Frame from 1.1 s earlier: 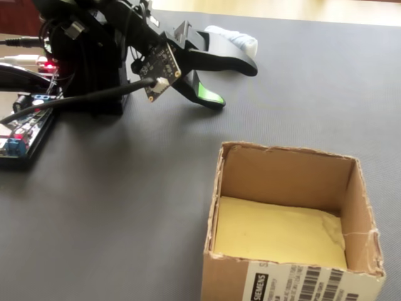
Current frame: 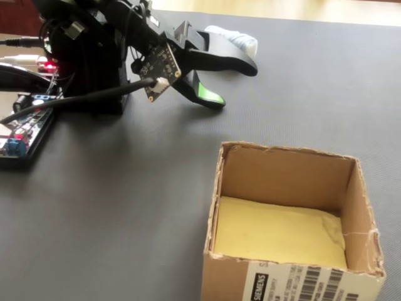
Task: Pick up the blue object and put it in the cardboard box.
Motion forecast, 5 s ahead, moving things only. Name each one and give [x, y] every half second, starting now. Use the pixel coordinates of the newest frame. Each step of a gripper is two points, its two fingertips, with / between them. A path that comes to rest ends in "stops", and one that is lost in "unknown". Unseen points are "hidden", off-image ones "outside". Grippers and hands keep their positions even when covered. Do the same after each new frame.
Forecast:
light blue yarn-wrapped block: [231, 46] [231, 46] [231, 46] [231, 46] [231, 46] [231, 46] [231, 46] [231, 46] [231, 45] [240, 36] [255, 23]
black gripper with green pads: [223, 105]/[255, 72] [223, 105]/[255, 72] [223, 105]/[255, 72] [223, 105]/[255, 72] [221, 97]/[252, 62] [218, 84]/[248, 49] [214, 69]/[245, 37] [210, 55]/[242, 26] [211, 57]/[242, 32] [223, 52]/[252, 28] [242, 38]/[269, 14]

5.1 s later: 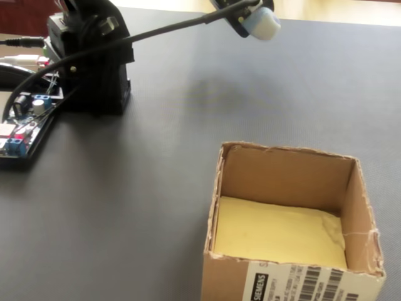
light blue yarn-wrapped block: [258, 21] [270, 24] [281, 55] [291, 85] [297, 156] [300, 256] stops
black gripper with green pads: [246, 36]/[272, 11] [263, 40]/[291, 13] [272, 72]/[304, 49] [281, 105]/[316, 85] [284, 136]/[319, 117] [282, 166]/[315, 147] [315, 96]/[353, 56] [293, 59]/[332, 18] [246, 80]/[282, 45] [227, 99]/[260, 65] [223, 103]/[256, 69]

